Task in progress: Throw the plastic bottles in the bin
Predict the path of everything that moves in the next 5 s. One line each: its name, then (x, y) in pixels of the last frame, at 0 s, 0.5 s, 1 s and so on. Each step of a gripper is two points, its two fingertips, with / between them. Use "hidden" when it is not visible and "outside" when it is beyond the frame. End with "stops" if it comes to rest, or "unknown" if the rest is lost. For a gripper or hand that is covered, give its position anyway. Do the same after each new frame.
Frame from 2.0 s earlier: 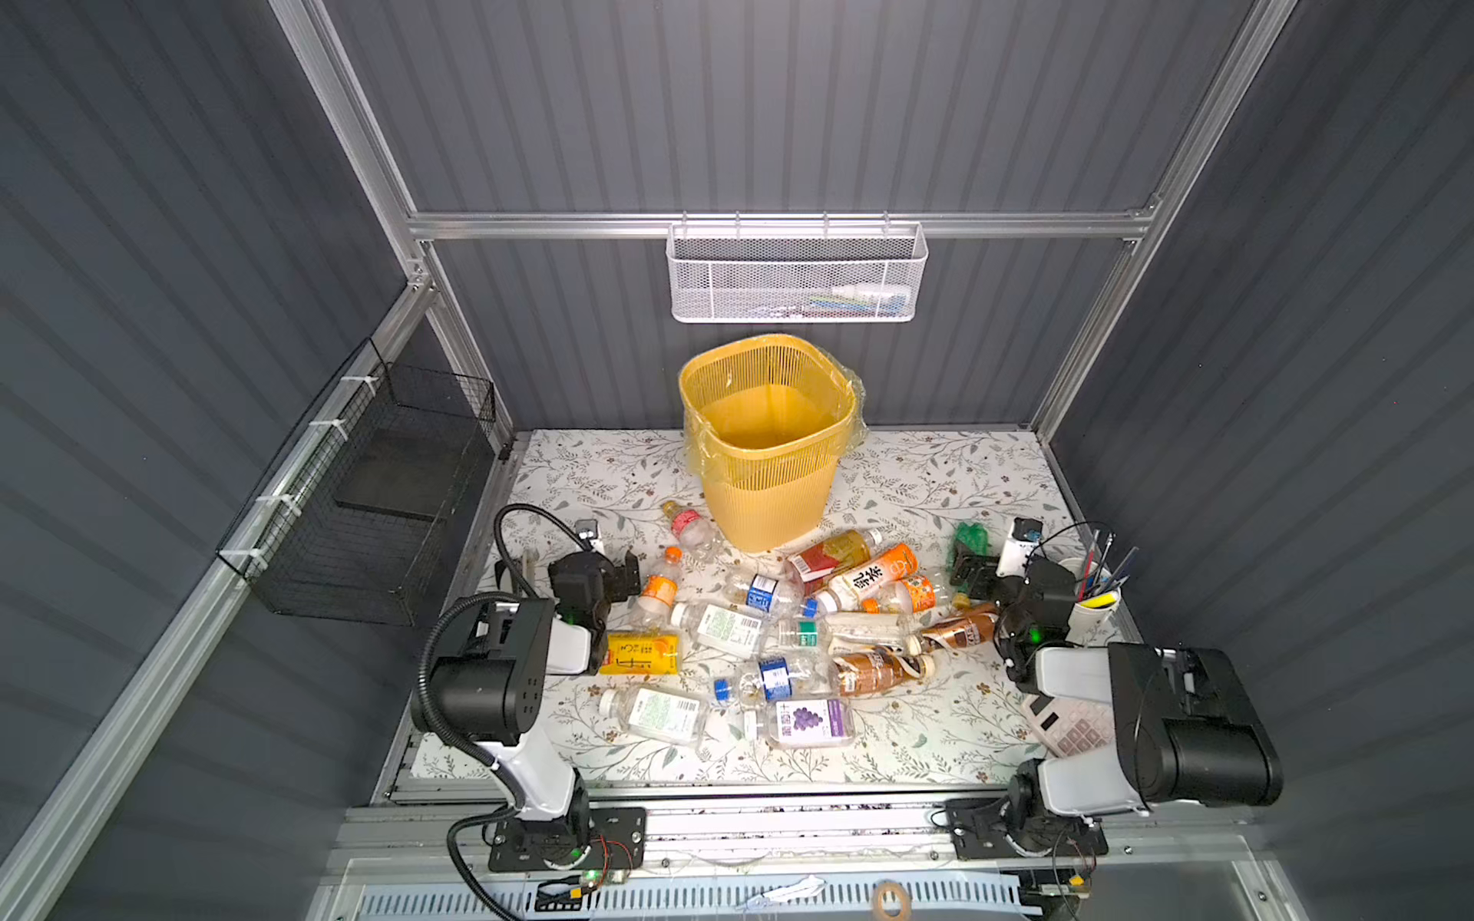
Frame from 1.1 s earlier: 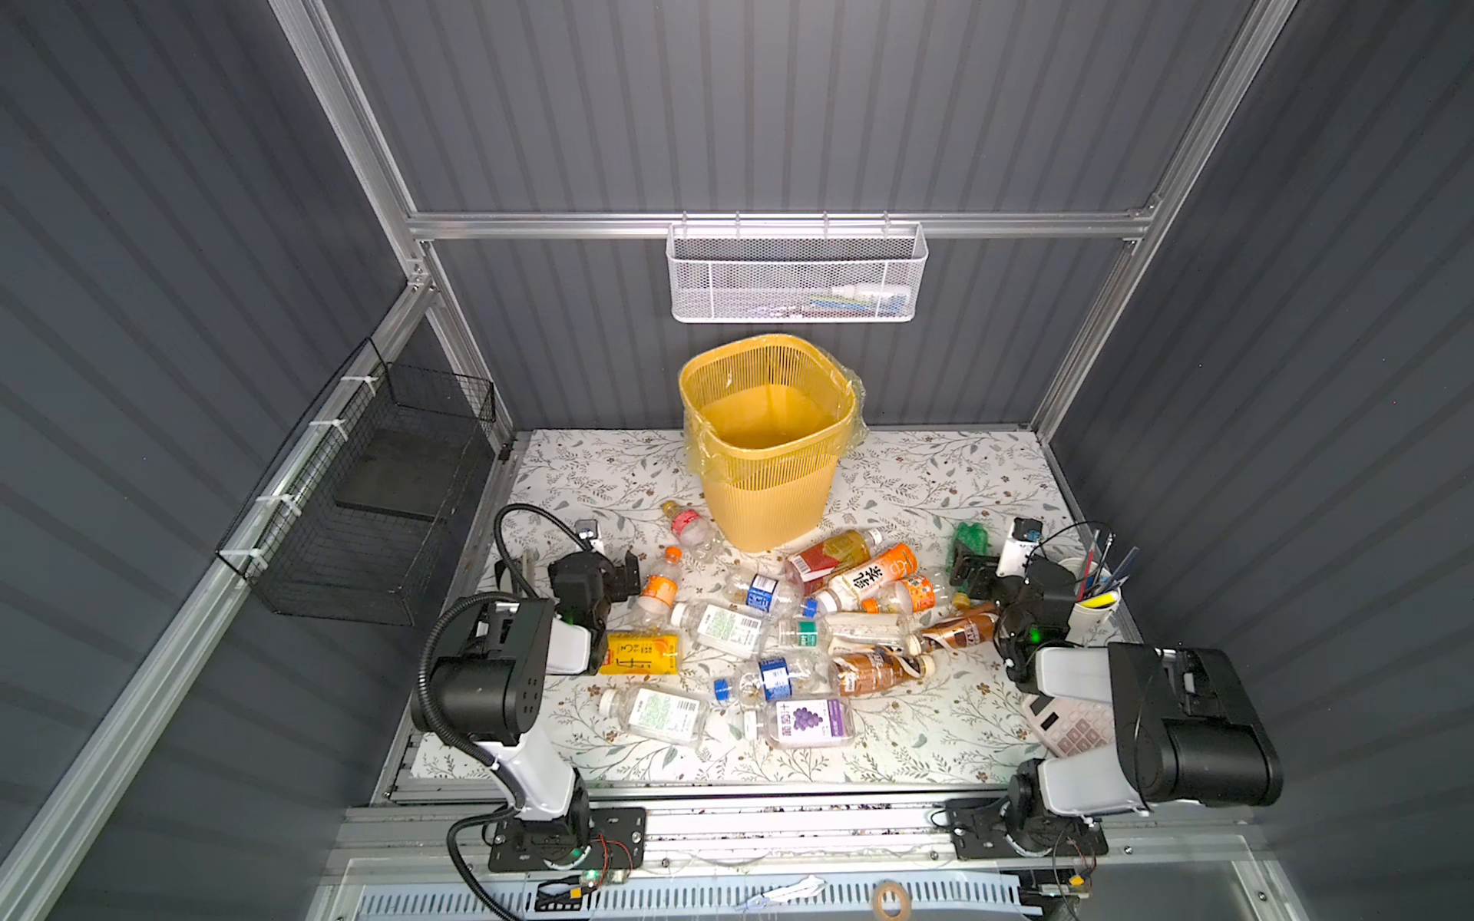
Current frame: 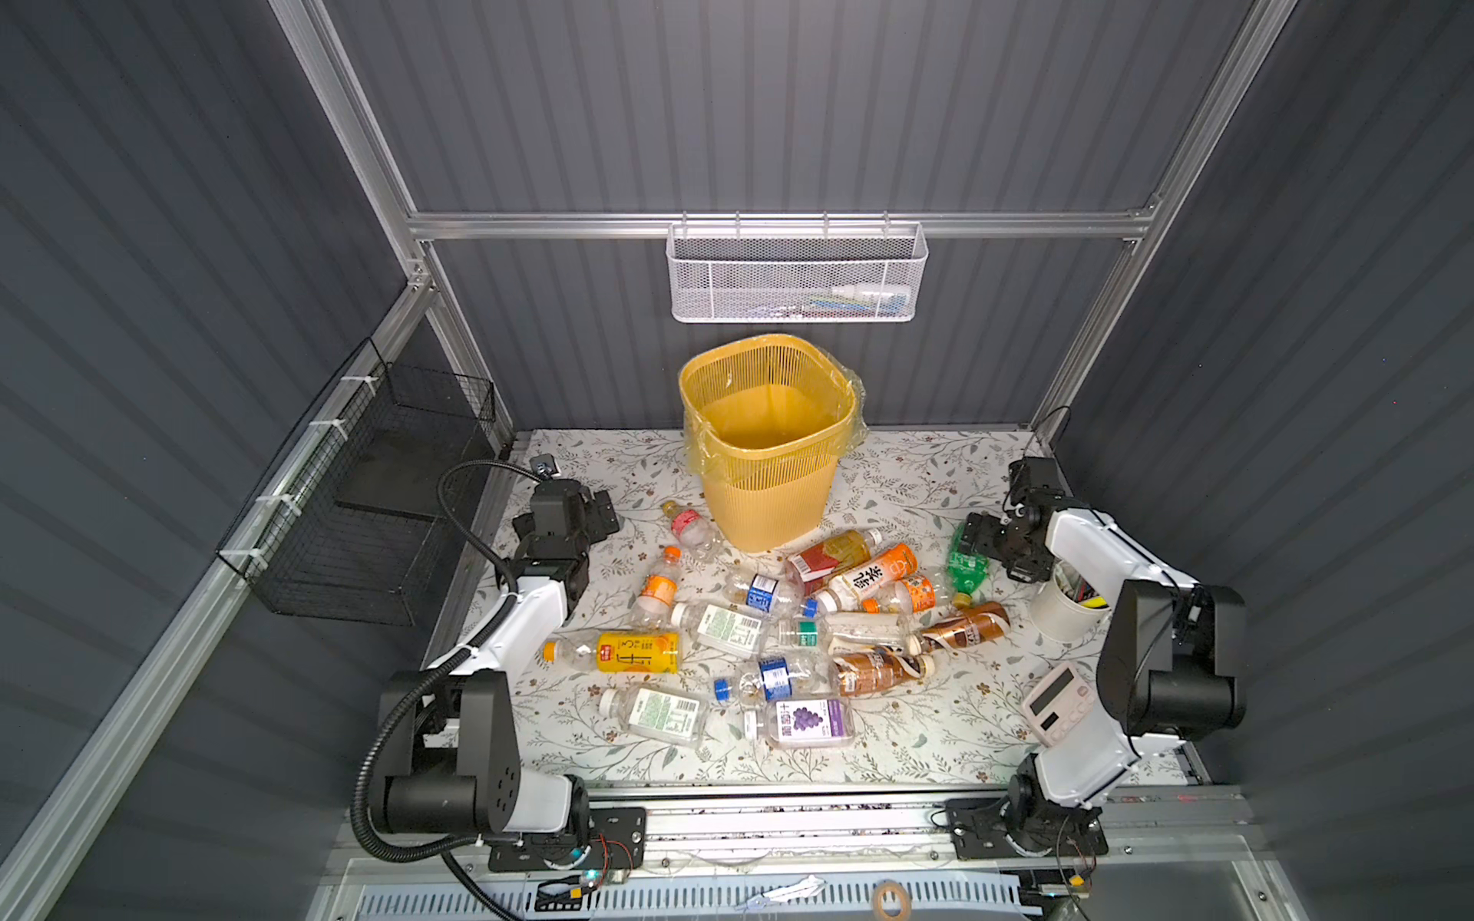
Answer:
green plastic bottle: (970, 560) (970, 560) (970, 560) (1003, 486) (951, 426) (808, 435) hidden hidden hidden hidden hidden
left gripper: (571, 488)/(608, 495) (574, 493)/(608, 500) (574, 493)/(608, 500) (572, 495)/(606, 501) (573, 496)/(607, 505) (576, 499)/(609, 511) (580, 495)/(613, 509) (587, 497)/(620, 513) (608, 500)/(638, 520) stops
right gripper: (970, 516)/(958, 550) (944, 534)/(981, 557) (946, 542)/(983, 559) (998, 464)/(998, 493) (992, 383)/(990, 420) (939, 345)/(946, 383) (930, 398)/(937, 433) (979, 507)/(956, 539) (963, 587)/(990, 624) (945, 597)/(975, 641) (935, 592)/(960, 631)

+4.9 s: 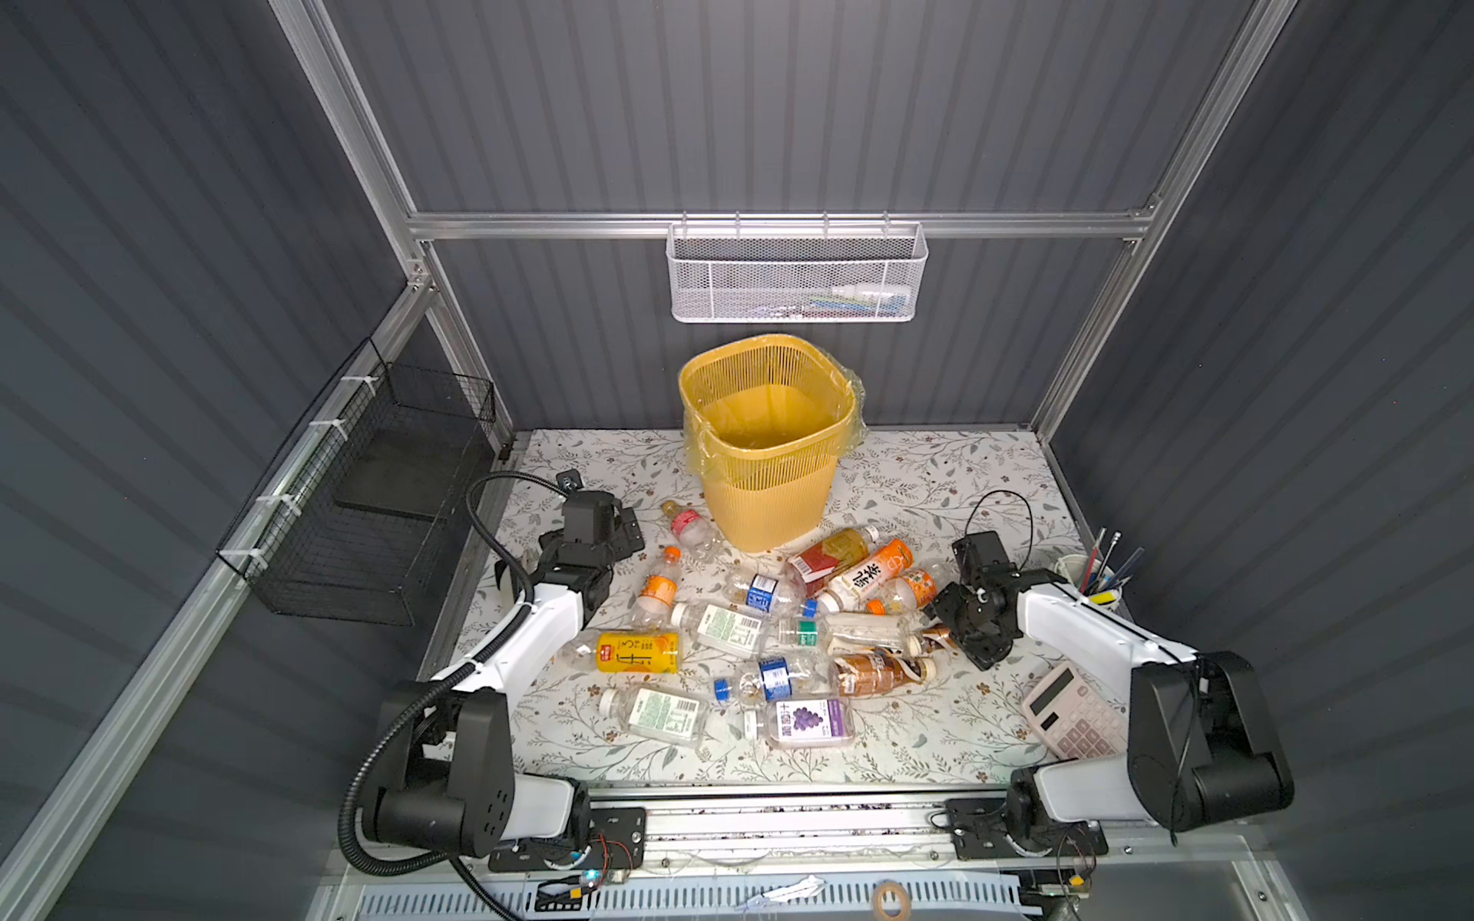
slim brown coffee bottle: (960, 629) (957, 516) (953, 404) (825, 371) (735, 424) hidden hidden hidden hidden hidden hidden
left gripper: (608, 500)/(638, 520) (608, 500)/(637, 520) (608, 500)/(636, 520) (610, 503)/(637, 523) (614, 502)/(642, 527) (641, 495)/(663, 524) (666, 491)/(685, 518) (677, 491)/(696, 517) (681, 492)/(699, 518) (682, 491)/(700, 513) (676, 485)/(695, 504)
right gripper: (935, 606)/(960, 645) (933, 507)/(958, 541) (931, 409)/(955, 437) (851, 332)/(869, 360) (873, 357)/(886, 395) (937, 449)/(923, 483) (961, 477)/(939, 508) (972, 484)/(949, 513) (980, 487)/(957, 517) (987, 492)/(964, 520) (992, 495)/(969, 522)

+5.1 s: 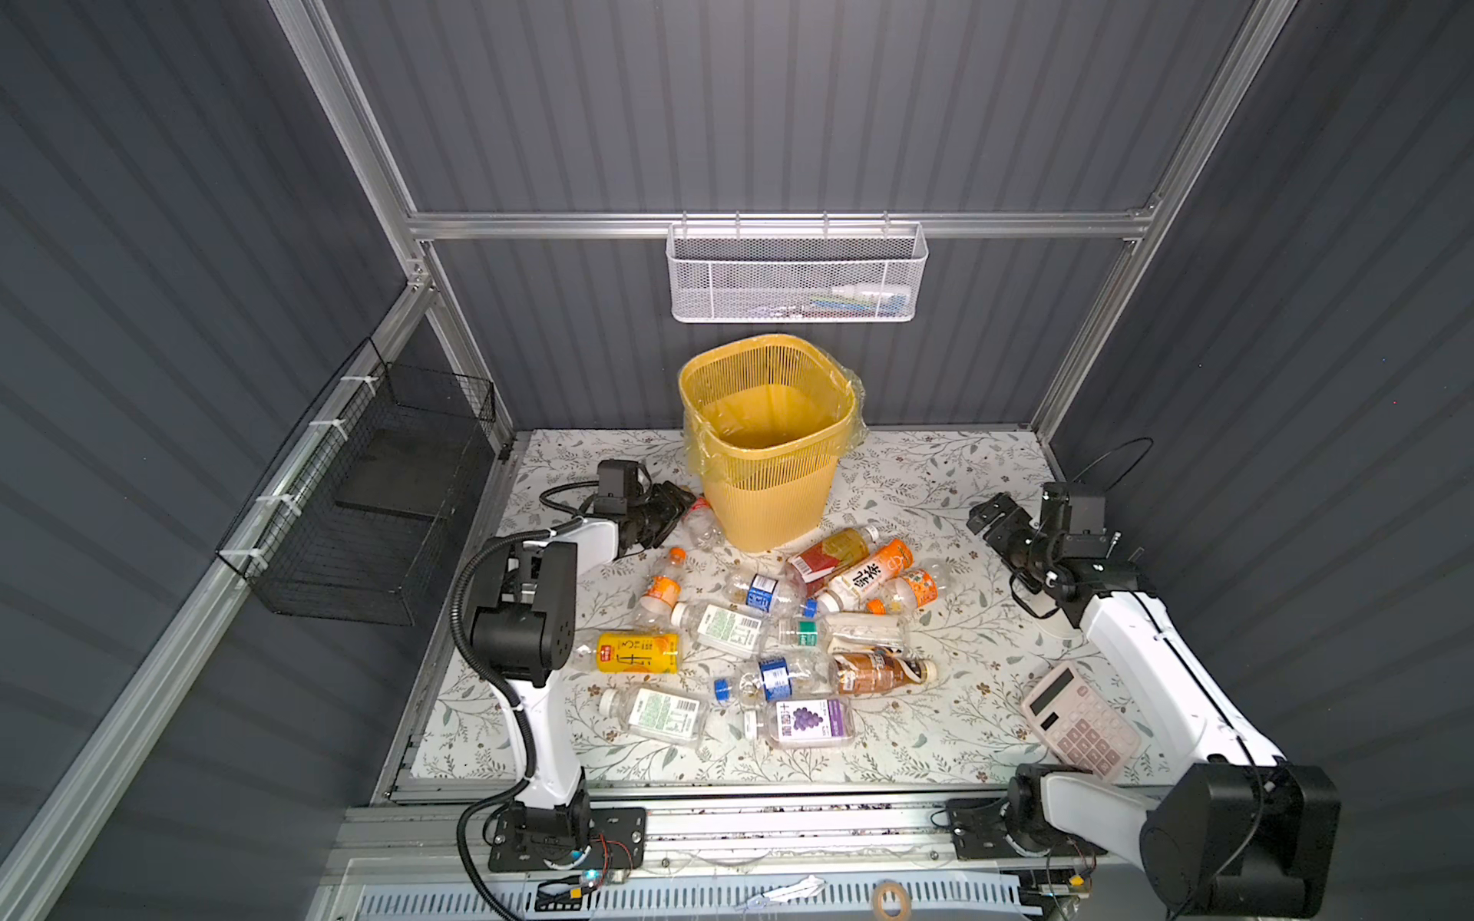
clear bottle with red label: (691, 511) (691, 509) (689, 509) (688, 457) (714, 339) (806, 410) hidden hidden hidden hidden hidden
small orange-capped bottle: (907, 592) (907, 592) (907, 592) (907, 592) (907, 592) (907, 592) (907, 592) (907, 592) (907, 592) (917, 596) (967, 479)
left gripper: (675, 484)/(693, 502) (679, 484)/(700, 502) (681, 487)/(702, 506) (685, 445)/(701, 469) (723, 336)/(730, 368) (749, 371)/(750, 412) (716, 393)/(719, 436) (680, 420)/(686, 460) (663, 428)/(672, 470) (663, 431)/(672, 470) (633, 460)/(654, 497)
right gripper: (993, 495)/(970, 523) (995, 500)/(970, 527) (995, 500)/(972, 529) (998, 503)/(974, 533) (995, 506)/(972, 534) (996, 507)/(971, 535) (977, 524)/(964, 555) (927, 563)/(944, 601) (914, 569)/(933, 606) (914, 573)/(933, 606) (972, 454)/(983, 486)

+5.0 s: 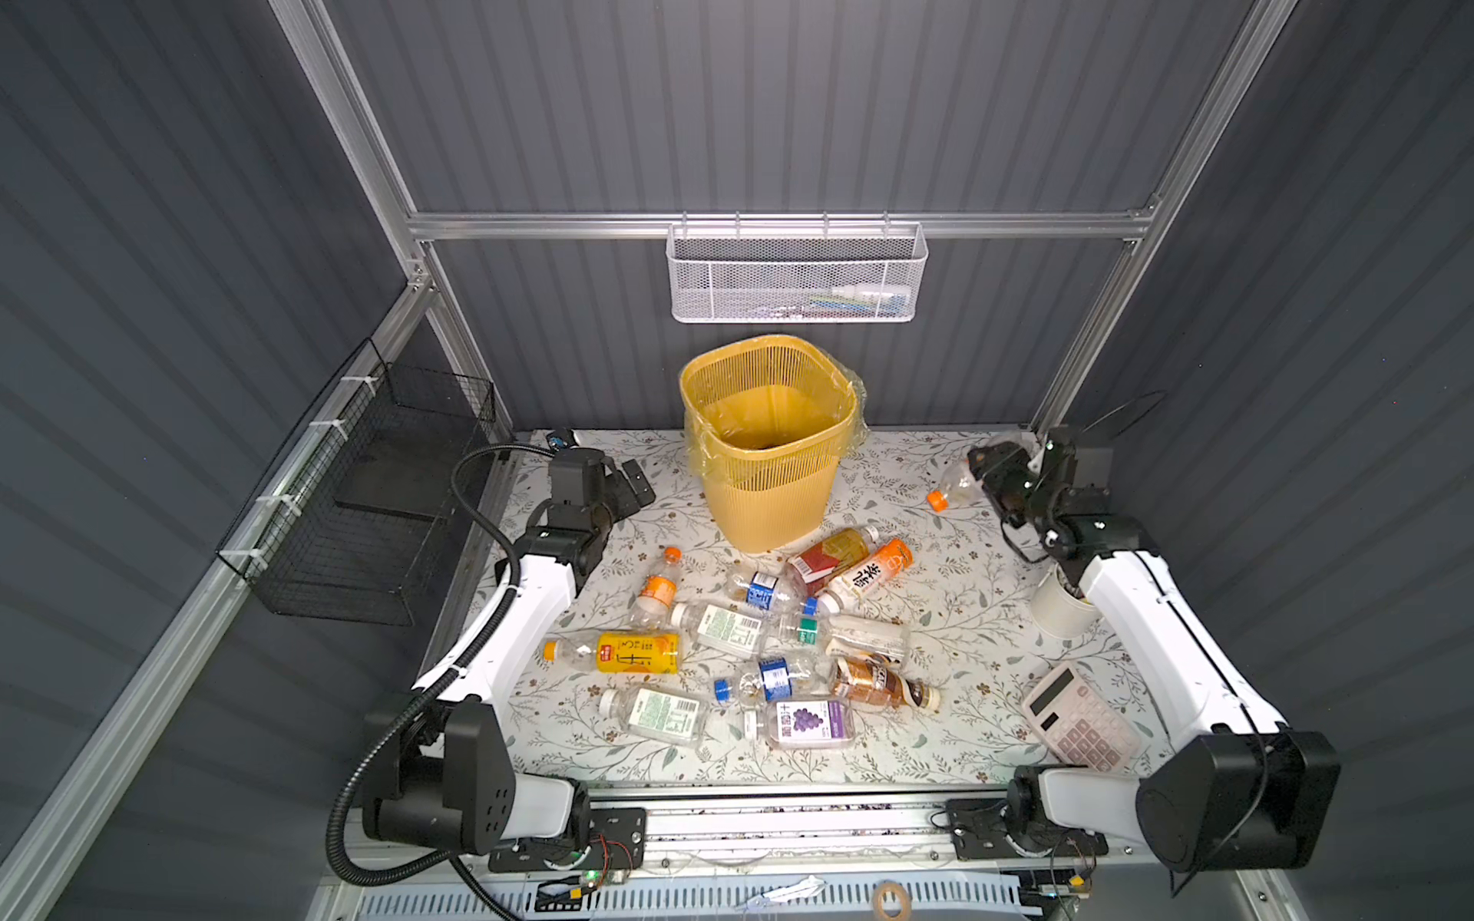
small orange-capped bottle: (967, 479) (808, 410) hidden hidden hidden hidden hidden hidden hidden hidden hidden
small orange-capped bottle: (659, 587) (659, 587) (659, 587) (659, 586) (659, 585) (646, 546) (615, 449) (728, 340) (776, 437) stops
left gripper: (633, 460)/(654, 497) (641, 485)/(660, 522) (648, 503)/(666, 540) (647, 533)/(672, 556) (644, 565)/(676, 571) (632, 549)/(668, 548) (606, 458)/(638, 467) (717, 336)/(734, 365) (712, 359)/(716, 405) (656, 431)/(670, 467) (640, 451)/(661, 488)
right gripper: (972, 454)/(983, 486) (838, 344)/(853, 376) (873, 368)/(890, 404) (915, 416)/(918, 450) (948, 461)/(934, 491) (971, 492)/(948, 519) (979, 502)/(956, 527) (971, 503)/(948, 526) (967, 507)/(942, 530) (919, 536)/(933, 576) (884, 548)/(903, 585)

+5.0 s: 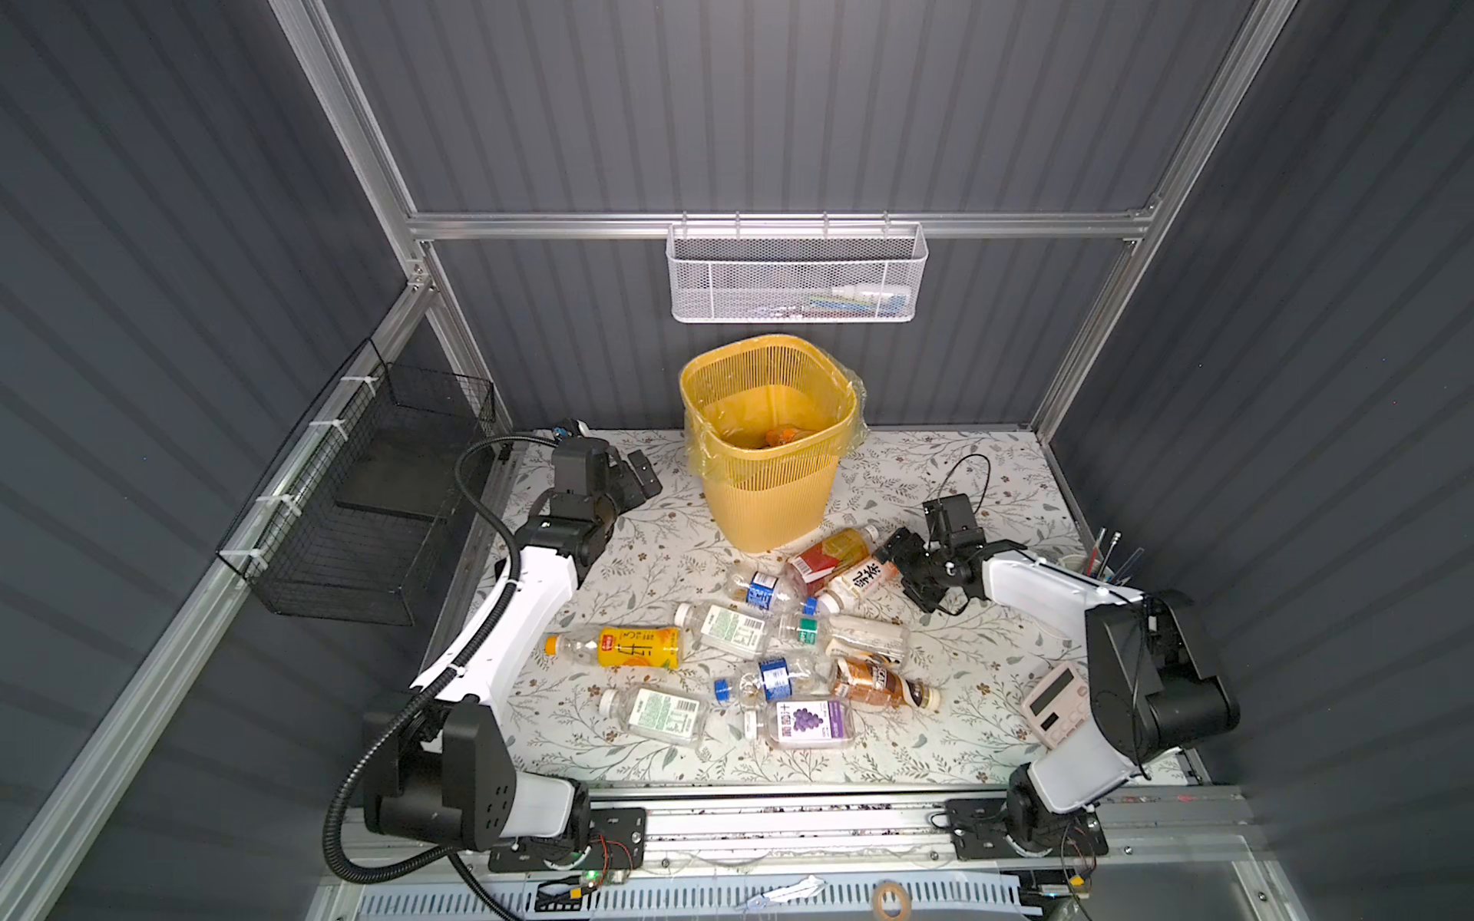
orange and white bottle: (868, 576) (871, 580) (891, 576) (945, 462) (864, 361) (753, 442) stops
left gripper: (640, 451)/(661, 488) (640, 466)/(661, 502) (640, 470)/(661, 507) (625, 502)/(648, 536) (622, 513)/(649, 544) (607, 517)/(637, 543) (614, 556)/(643, 575) (621, 583)/(637, 607) (633, 605)/(622, 651) (639, 616)/(616, 671) (641, 615)/(619, 666)
right gripper: (884, 548)/(903, 585) (882, 555)/(900, 587) (898, 555)/(914, 583) (959, 438)/(976, 468) (901, 315)/(920, 347) (892, 356)/(906, 390) (928, 461)/(940, 490) (947, 491)/(959, 518) (948, 500)/(961, 526) stops

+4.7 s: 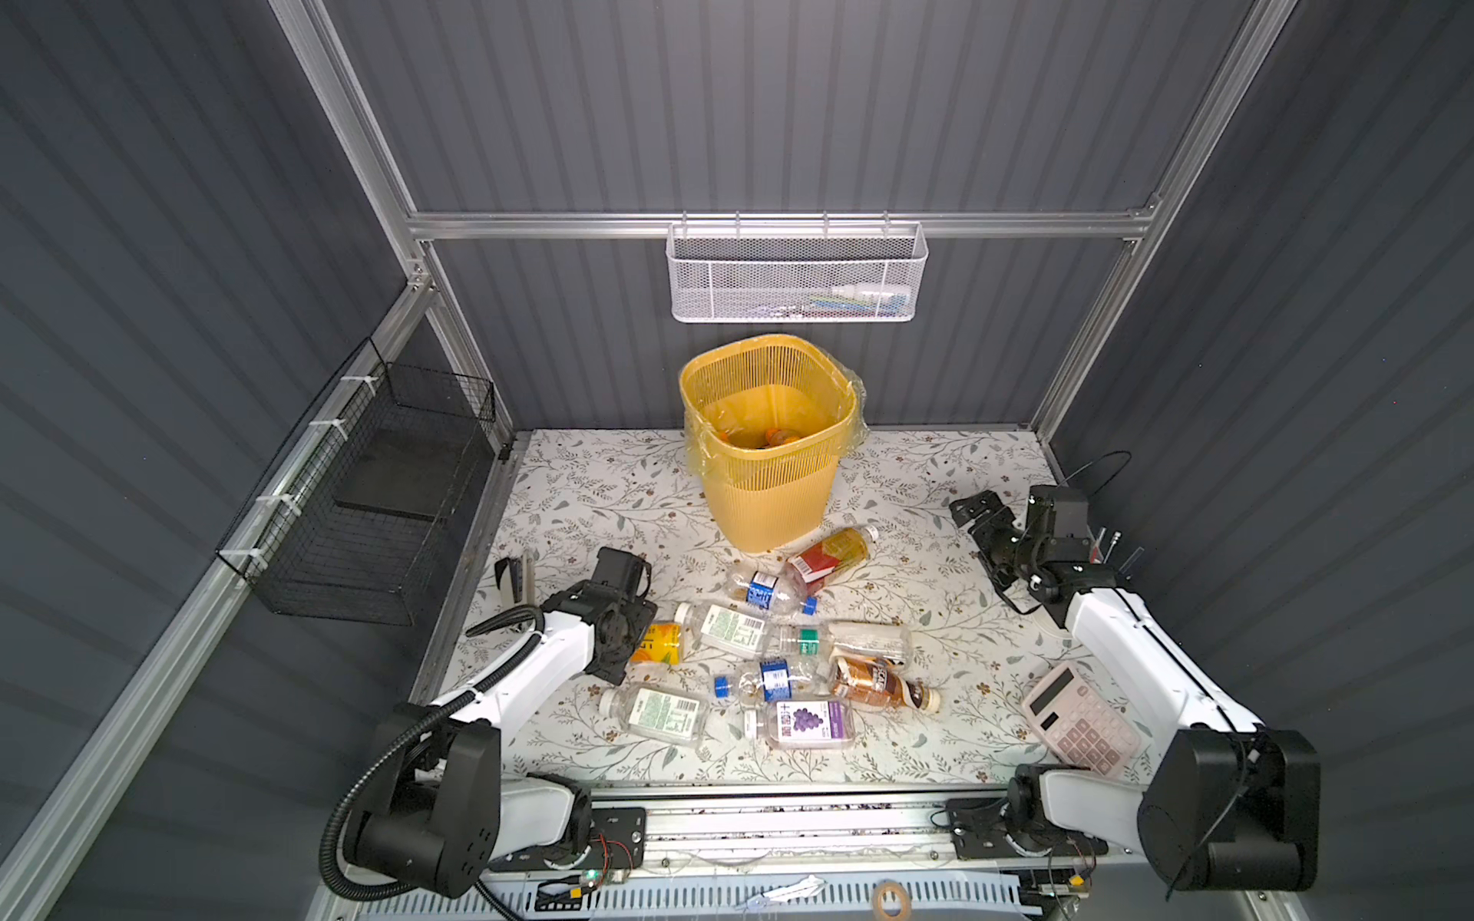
bottle with yellow label: (622, 640) (622, 638) (621, 628) (609, 515) (666, 344) (773, 429) (762, 437) stops
left gripper: (640, 615)/(617, 668) (641, 616)/(620, 664) (642, 611)/(621, 654) (634, 509)/(616, 548) (681, 348)/(674, 390) (727, 358)/(726, 402) (685, 412)/(691, 453) (670, 454)/(677, 496) (673, 478)/(676, 521) (677, 495)/(679, 537) (679, 499)/(679, 543)
right gripper: (951, 504)/(965, 530) (955, 504)/(967, 531) (958, 505)/(970, 532) (963, 513)/(974, 539) (965, 513)/(976, 541) (961, 514)/(973, 542) (929, 529)/(953, 560) (919, 550)/(947, 587) (908, 584)/(927, 622) (889, 625)/(896, 660) (855, 665)/(870, 708)

